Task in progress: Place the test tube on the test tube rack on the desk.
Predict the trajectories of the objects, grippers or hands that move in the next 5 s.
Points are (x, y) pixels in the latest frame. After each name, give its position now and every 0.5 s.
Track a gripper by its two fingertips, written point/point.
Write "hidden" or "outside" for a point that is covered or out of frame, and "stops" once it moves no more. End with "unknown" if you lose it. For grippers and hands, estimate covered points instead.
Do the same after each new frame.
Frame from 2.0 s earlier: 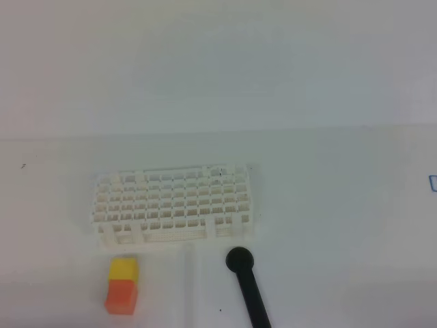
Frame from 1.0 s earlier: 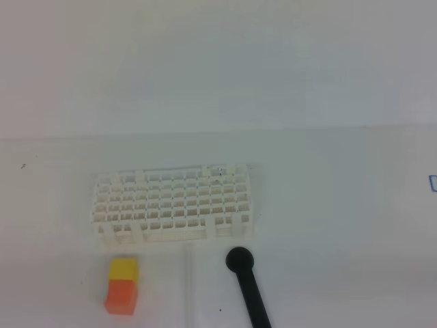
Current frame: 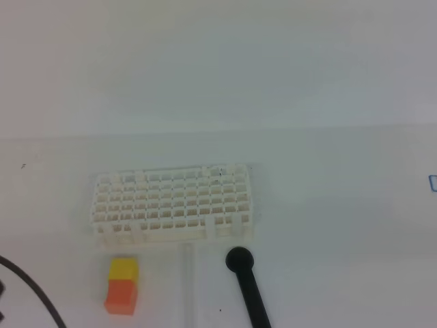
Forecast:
left gripper: outside outside outside (143, 294)/(155, 301) (160, 315)/(190, 318) (162, 327)/(207, 327) (161, 327)/(207, 327) (161, 327)/(206, 327) (168, 327)/(199, 327) (172, 327)/(196, 327) (175, 327)/(193, 327)

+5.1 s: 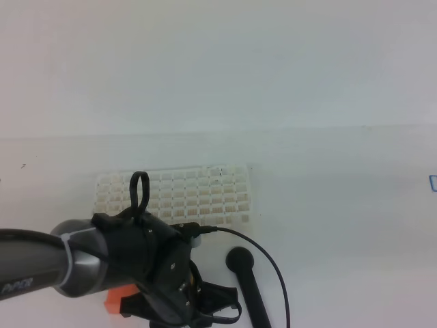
clear glass test tube: hidden hidden (190, 275) (175, 217) (154, 171) (134, 154) (132, 159) (163, 165) (165, 163) stops
left gripper: (176, 327)/(193, 327) (176, 319)/(193, 319) (176, 295)/(193, 298) (164, 236)/(182, 247) (148, 206)/(166, 214) (139, 194)/(158, 204) (144, 199)/(164, 211) (170, 201)/(189, 215) stops
right gripper: outside outside outside outside outside (427, 210)/(425, 227) (379, 195)/(373, 218) (249, 139)/(233, 184) (185, 126)/(169, 165) (162, 107)/(146, 143) (152, 106)/(136, 140)

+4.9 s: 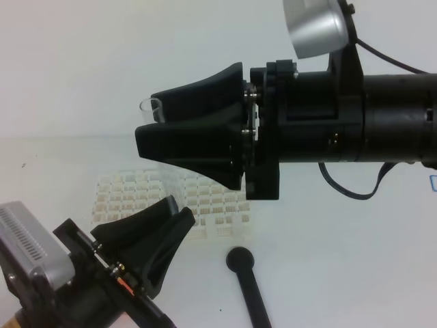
clear glass test tube: (167, 165) (166, 163) (165, 160) (163, 157) (170, 112) (176, 106) (183, 99) (187, 95) (187, 95) (198, 93) (210, 90)
left gripper: (171, 200)/(190, 214) (162, 202)/(182, 216) (152, 203)/(173, 218) (142, 204)/(164, 219) (83, 249)/(95, 260) (39, 309)/(49, 317) (31, 326)/(39, 327) outside (21, 320)/(31, 324) outside outside
right gripper: (152, 107)/(137, 142) (150, 103)/(136, 133) (148, 99)/(136, 123) (145, 95)/(135, 113) (154, 53)/(142, 72) (161, 48)/(148, 66) (168, 42)/(156, 59) (173, 38)/(161, 55) (172, 38)/(160, 55) (185, 39)/(173, 53) (199, 40)/(186, 52)

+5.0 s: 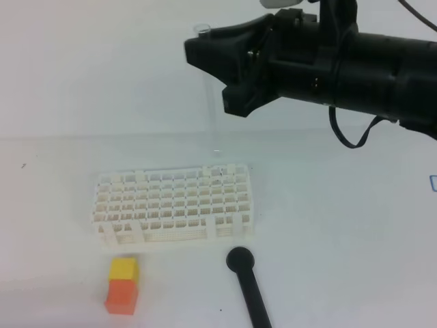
clear glass test tube: (210, 90) (181, 109) (153, 128) (96, 175) (77, 183) (87, 187) (89, 187) (91, 187) (88, 194) (93, 203) (99, 211)
right gripper: (199, 40)/(186, 52) (171, 61)/(155, 71) (143, 83)/(125, 91) (81, 128)/(63, 140) (57, 138)/(41, 149) (71, 146)/(55, 156) (74, 145)/(59, 155) (76, 144)/(61, 154) (72, 153)/(57, 164) (79, 163)/(65, 173) (86, 174)/(72, 183)

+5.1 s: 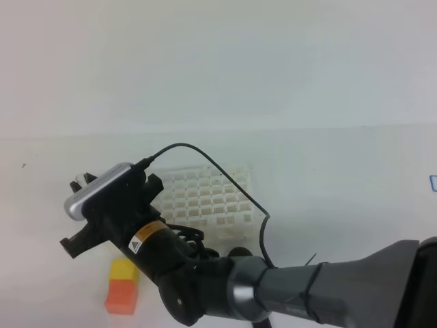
right gripper: (87, 176)/(73, 185) (89, 180)/(74, 189) (94, 184)/(76, 198) (114, 92)/(87, 102) (133, 0)/(99, 7) (283, 58)/(270, 75) outside outside outside outside outside

